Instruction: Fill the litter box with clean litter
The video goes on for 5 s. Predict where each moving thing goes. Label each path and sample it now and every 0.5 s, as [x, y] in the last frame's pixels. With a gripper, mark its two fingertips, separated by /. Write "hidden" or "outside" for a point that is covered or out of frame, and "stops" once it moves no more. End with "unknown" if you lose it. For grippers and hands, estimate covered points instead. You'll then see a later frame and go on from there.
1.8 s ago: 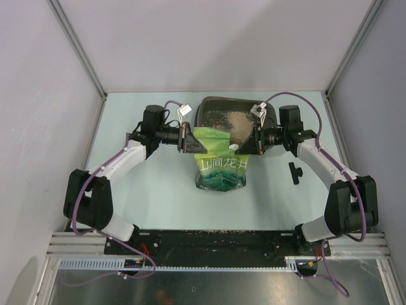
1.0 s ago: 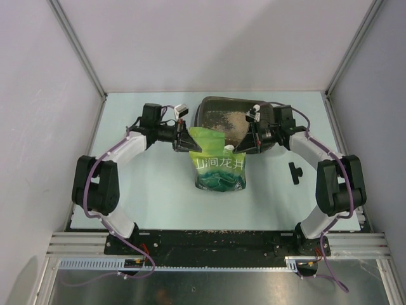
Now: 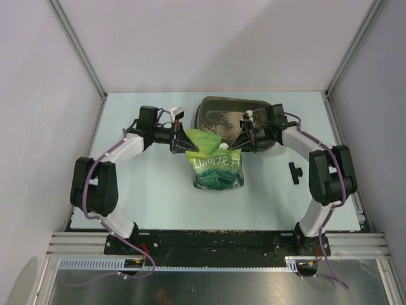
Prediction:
robot's left gripper: [199, 150]/[199, 150] [192, 143]/[192, 143] [177, 132]/[180, 130] [200, 139]/[201, 154] [209, 148]/[207, 159] [208, 152]/[208, 159] [206, 153]/[206, 154] [206, 151]/[206, 152] stops
robot's right gripper: [228, 149]/[228, 149] [224, 145]/[224, 145] [225, 148]/[225, 148] [225, 147]/[225, 147] [226, 150]/[226, 150] [226, 149]/[226, 149] [243, 132]/[243, 136] [229, 156]/[231, 146] [223, 157]/[225, 145] stops

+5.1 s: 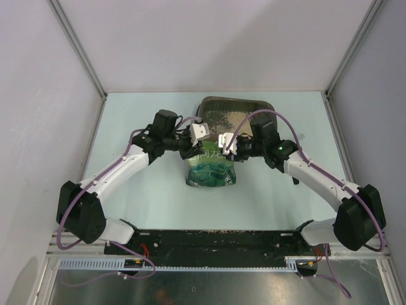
green litter bag: [211, 165] [212, 166] [215, 166] [218, 166] [219, 166] stops
robot's left gripper: [203, 147]/[204, 152] [198, 153]/[198, 153] [200, 154]/[200, 154] [210, 152]/[211, 158] [213, 154]/[213, 154] [212, 154]/[212, 154] [211, 154]/[211, 154] [207, 153]/[207, 153] [204, 155]/[204, 155] [205, 155]/[205, 155] [216, 149]/[217, 151]
robot's right gripper: [224, 155]/[224, 146] [224, 152]/[224, 152] [227, 152]/[227, 152] [232, 152]/[232, 152] [241, 142]/[247, 131] [223, 154]/[223, 141] [223, 151]/[223, 151] [228, 151]/[228, 151] [235, 151]/[235, 151] stops

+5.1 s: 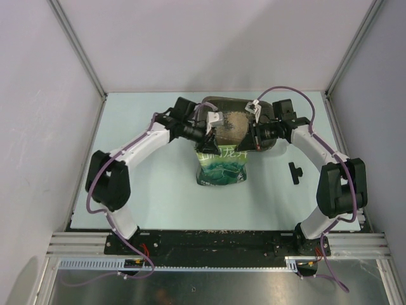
black bag clip: [295, 173] [295, 173] [295, 173] [295, 173] [295, 173] [295, 173] [294, 173] [296, 169] [279, 167] [260, 164] [256, 161]
robot's left gripper: [221, 151]/[221, 154] [225, 156]/[225, 156] [225, 155]/[225, 155] [230, 153]/[230, 153] [231, 154]/[231, 154] [231, 153]/[231, 153] [231, 153]/[231, 153] [231, 153]/[231, 154] [244, 146]/[244, 147] [244, 151]/[244, 151] [244, 150]/[245, 155]
robot's right gripper: [236, 149]/[236, 149] [234, 152]/[236, 145] [228, 150]/[228, 150] [229, 150]/[230, 147] [282, 141]/[288, 138] [300, 171]/[306, 172] [298, 173]/[301, 173] [299, 171]/[299, 171] [281, 163]/[281, 163] [264, 162]/[264, 162] [260, 160]/[260, 160]

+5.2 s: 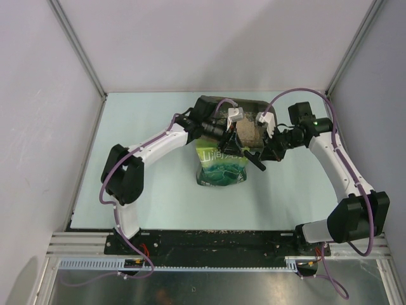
black bag clip: [255, 160] [253, 159] [253, 159] [252, 159] [252, 160] [253, 159] [256, 154] [257, 153] [255, 156] [252, 157] [248, 155]
robot's left gripper: [244, 150]/[245, 156] [244, 153]/[244, 153] [244, 154]/[244, 154] [244, 154]/[244, 154] [244, 154]/[244, 154] [244, 151]/[244, 156] [243, 153]/[243, 153] [244, 154]/[244, 154] [237, 152]/[238, 156] [218, 154]/[219, 158] [218, 157]/[218, 157]
robot's right gripper: [259, 158]/[259, 158] [256, 157]/[256, 157] [261, 154]/[266, 146] [256, 161]/[258, 155] [254, 160]/[255, 157] [256, 158]/[256, 158] [265, 144]/[265, 144] [263, 153]/[263, 153] [258, 156]/[258, 156] [255, 152]/[255, 152] [250, 152]/[250, 152]

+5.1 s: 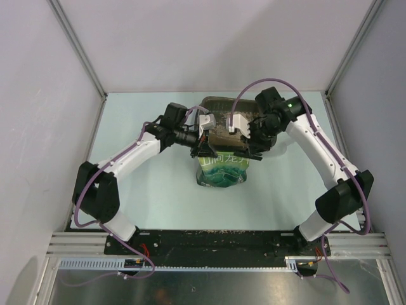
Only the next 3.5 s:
black bag clip: [248, 155] [241, 154] [238, 156] [236, 156] stops
robot's left gripper: [218, 157]/[218, 157] [218, 156]/[218, 156] [214, 156]/[214, 159] [212, 158]/[212, 158] [212, 158]/[212, 158] [211, 152]/[211, 154] [189, 126]/[199, 141] [158, 136]/[175, 146]
robot's right gripper: [250, 153]/[250, 152] [242, 152]/[242, 152] [239, 153]/[239, 153] [236, 153]/[236, 153] [235, 154]/[235, 154] [237, 158]/[237, 147] [244, 136]/[255, 118] [248, 135]/[267, 125]

